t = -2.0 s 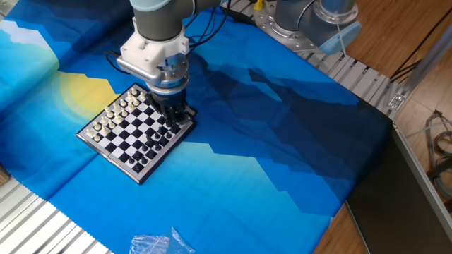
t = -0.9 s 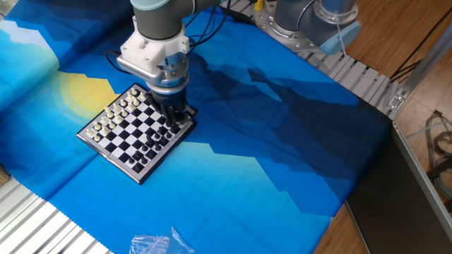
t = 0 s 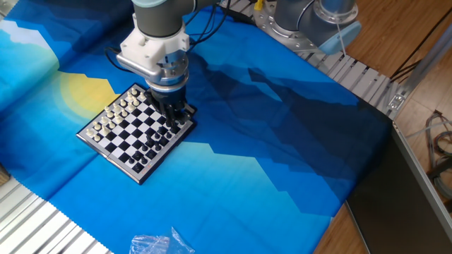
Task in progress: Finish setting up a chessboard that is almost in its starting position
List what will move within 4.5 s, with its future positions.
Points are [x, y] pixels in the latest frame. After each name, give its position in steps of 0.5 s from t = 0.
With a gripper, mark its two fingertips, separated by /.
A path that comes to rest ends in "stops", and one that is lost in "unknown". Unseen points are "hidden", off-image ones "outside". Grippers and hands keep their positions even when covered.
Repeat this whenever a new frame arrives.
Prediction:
gripper: [178, 126]/[171, 122] [178, 123]/[171, 119] [182, 123]/[176, 119] [185, 127]/[185, 127] [183, 123]/[183, 123] [187, 124]/[187, 124] [207, 110]/[206, 110] [208, 97]/[208, 97] [207, 96]/[206, 96] [209, 102]/[209, 101]

